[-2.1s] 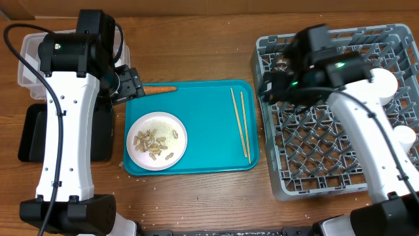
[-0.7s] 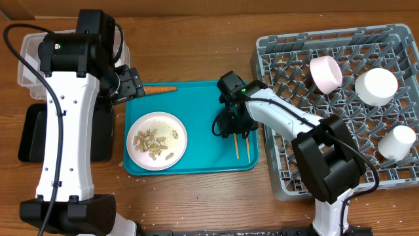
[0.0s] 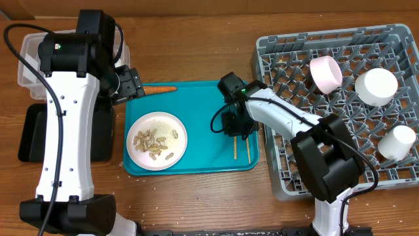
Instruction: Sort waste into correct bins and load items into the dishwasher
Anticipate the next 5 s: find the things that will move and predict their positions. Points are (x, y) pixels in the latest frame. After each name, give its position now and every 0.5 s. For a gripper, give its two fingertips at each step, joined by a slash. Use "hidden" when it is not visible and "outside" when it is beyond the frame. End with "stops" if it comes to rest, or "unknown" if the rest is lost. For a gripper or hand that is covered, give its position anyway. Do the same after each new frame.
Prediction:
wooden chopstick: (235, 123) (236, 123) hidden hidden hidden (296, 102) hidden hidden hidden hidden hidden
robot's right gripper: (232, 134)/(238, 133) (235, 136)/(240, 136) (237, 136)/(239, 136) (241, 141)/(242, 141) (247, 125)/(247, 125) (297, 107)/(297, 107) (291, 134)/(291, 134) (284, 136)/(292, 135) (273, 107)/(285, 106) (232, 111)/(247, 108) (234, 124)/(248, 122)

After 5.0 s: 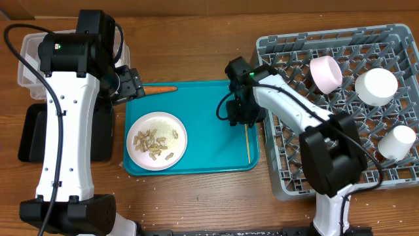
wooden chopstick: (245, 128) (245, 128) (245, 128) (247, 122) (259, 95) (279, 118) hidden hidden hidden hidden hidden
robot's left gripper: (106, 107)/(138, 96) (106, 107)/(138, 96) (106, 107)/(138, 96) (106, 107)/(138, 96) (106, 107)/(138, 96) (106, 107)/(138, 96) (106, 107)/(138, 96) (106, 108)/(138, 96) (144, 107)/(176, 102) (181, 140)/(207, 142) (183, 146)/(208, 148)
robot's right gripper: (234, 124)/(248, 122) (237, 127)/(251, 125) (246, 127)/(248, 127) (246, 130)/(246, 130) (274, 95)/(274, 95) (289, 115)/(289, 115) (279, 123)/(288, 121) (278, 110)/(293, 108) (296, 115)/(334, 116) (299, 119)/(336, 122) (299, 118)/(336, 121)

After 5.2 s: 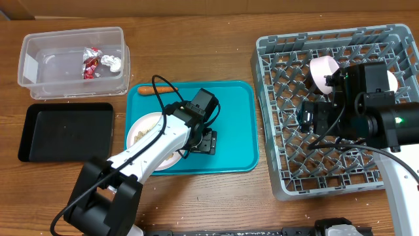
pale pink plate: (156, 141) (156, 141) (157, 141) (157, 140) (154, 137) (147, 129) (127, 125) (104, 125) (88, 127) (80, 119) (75, 115)
rice and peanut scraps: (155, 141) (155, 141) (156, 141) (156, 140) (153, 137) (144, 128) (125, 125) (102, 129) (84, 138) stops
robot's left gripper: (183, 146)/(209, 148) (182, 148)/(206, 150) (186, 148)/(197, 150) (188, 147)/(188, 147) (183, 145)/(184, 145) (179, 136)/(179, 136) (159, 124)/(160, 124) (134, 121)/(134, 121) (110, 115)/(110, 115) (83, 104)/(83, 104) (68, 101)/(68, 101)

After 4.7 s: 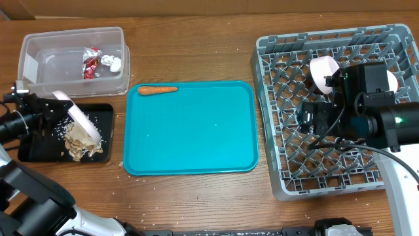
pale pink plate: (77, 117) (74, 114) (76, 112) (117, 100) (172, 105) (197, 114) (197, 120) (194, 121) (194, 121) (195, 124) (205, 116)
robot's left gripper: (72, 103)/(72, 103) (68, 101)/(68, 101) (69, 99)/(69, 99) (109, 92)/(109, 92) (201, 100)/(202, 100) (224, 120)/(226, 120) (199, 115)/(217, 117) (111, 118)/(148, 107) (97, 122)/(133, 106) stops
robot's right gripper: (299, 119)/(336, 122) (299, 119)/(336, 122) (299, 119)/(336, 122) (299, 119)/(336, 122) (299, 119)/(336, 122) (299, 119)/(336, 122) (299, 119)/(336, 122) (271, 87)/(301, 87) (212, 118)/(241, 113) (219, 128)/(234, 128) (230, 129)/(230, 129)

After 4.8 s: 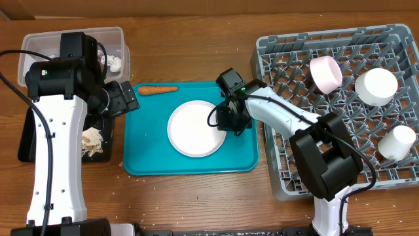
pale pink plate: (196, 128) (217, 98) (280, 52) (309, 51) (300, 65) (295, 70) (292, 74) (294, 79) (296, 80) (298, 78) (300, 77)
robot's right gripper: (226, 128)/(226, 128) (250, 98)/(250, 98) (334, 60)/(334, 60) (338, 76)/(338, 76) (326, 83)/(326, 83) (315, 95)/(315, 95) (316, 104)/(316, 104) (320, 106)/(320, 106) (321, 111)/(321, 111) (316, 108)/(316, 108) (318, 112)/(318, 112)

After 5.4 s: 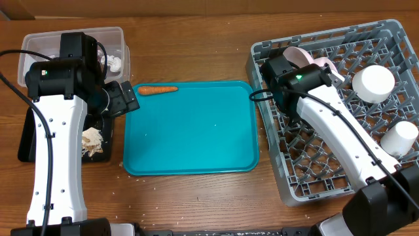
pale pink plate: (302, 74) (304, 78) (283, 79) (281, 81) (280, 84) stops
robot's left gripper: (98, 122)/(133, 106) (98, 122)/(133, 106) (98, 122)/(133, 106) (98, 122)/(133, 106) (100, 122)/(135, 106) (112, 129)/(149, 120) (114, 158)/(151, 149) (95, 170)/(136, 164) (97, 188)/(138, 182) stops
robot's right gripper: (315, 109)/(316, 110) (312, 108)/(313, 109) (288, 101)/(298, 106) (284, 108)/(308, 115) (281, 84)/(318, 90) (296, 89)/(330, 97) (308, 112)/(344, 122) (324, 131)/(362, 137) (318, 139)/(355, 146) (318, 139)/(355, 146) (318, 151)/(356, 153)

